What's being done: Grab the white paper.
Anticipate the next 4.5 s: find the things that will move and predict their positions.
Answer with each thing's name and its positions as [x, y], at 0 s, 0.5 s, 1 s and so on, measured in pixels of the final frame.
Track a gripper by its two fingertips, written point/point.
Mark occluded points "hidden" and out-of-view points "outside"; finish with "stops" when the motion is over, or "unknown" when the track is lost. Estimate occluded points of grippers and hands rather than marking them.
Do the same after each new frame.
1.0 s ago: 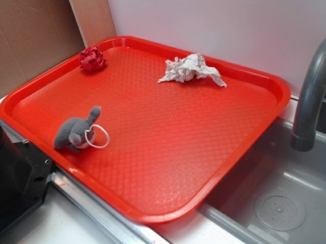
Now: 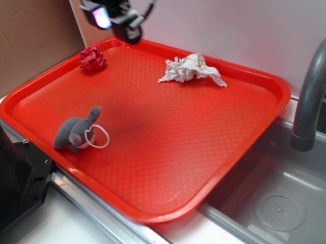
crumpled white paper: [191, 70] [191, 70] [190, 70] [186, 68] [185, 68] [185, 68] [189, 67] [201, 66] [180, 66] [114, 33]
robot's right gripper: [110, 27]/[134, 37] [166, 60]/[188, 75] [180, 65]/[203, 78] [150, 71]/[168, 81] [150, 69]/[162, 75] [142, 66]/[165, 79] [168, 65]/[190, 80] [187, 68]/[202, 79] [169, 69]/[176, 75] [105, 47]/[112, 50]

